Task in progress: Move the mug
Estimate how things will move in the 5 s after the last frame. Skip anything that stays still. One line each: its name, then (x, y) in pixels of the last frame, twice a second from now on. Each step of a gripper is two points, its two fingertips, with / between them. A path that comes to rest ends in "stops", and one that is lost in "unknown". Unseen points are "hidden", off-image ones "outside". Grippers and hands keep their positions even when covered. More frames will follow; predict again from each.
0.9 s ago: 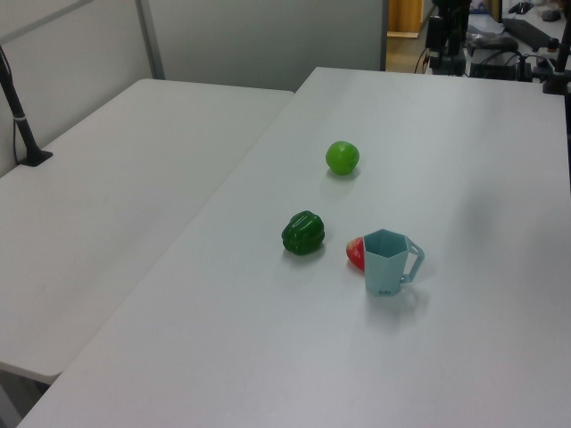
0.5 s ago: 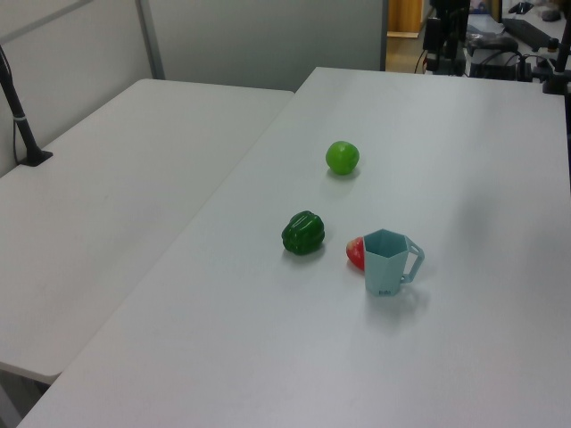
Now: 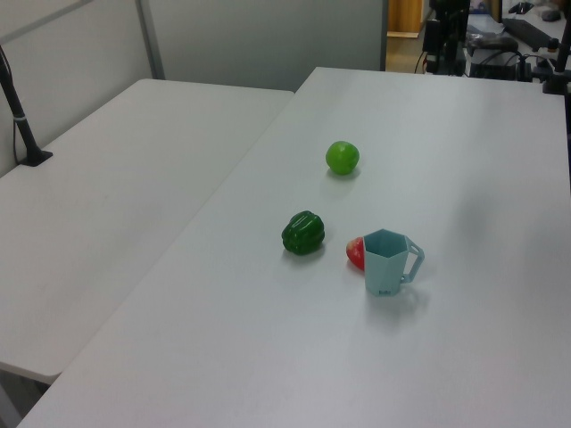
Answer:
light blue hexagonal mug: (390, 261) (390, 261) (390, 261) (390, 261) (390, 261) (390, 261) (388, 263) (383, 267) (379, 268) (375, 240) (378, 172)
gripper: (449, 61)/(432, 72) (435, 73)/(419, 85) (410, 100)/(410, 116) (407, 148)/(417, 168) (416, 205)/(433, 227) (413, 236)/(427, 258) (411, 250)/(424, 272) (414, 260)/(422, 274) (415, 263)/(419, 270) (407, 247)/(411, 254) (415, 171)/(417, 176)

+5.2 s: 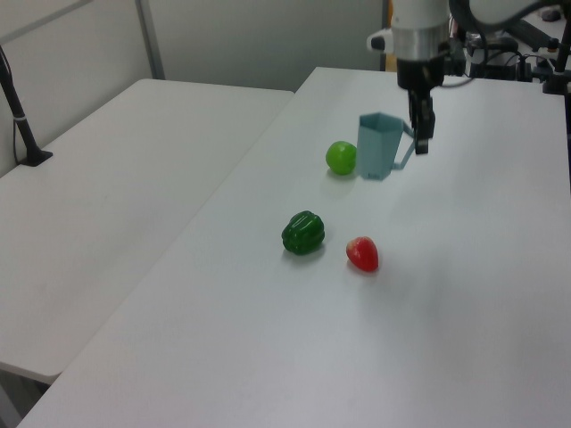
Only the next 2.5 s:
light blue hexagonal mug: (382, 145) (392, 127) (397, 160) (395, 179) (399, 183) (401, 184)
gripper: (420, 146)/(421, 152) (428, 128)/(428, 133) (430, 160)/(430, 165) (429, 177)/(429, 182) (432, 181)/(432, 187) (428, 154)/(425, 172)

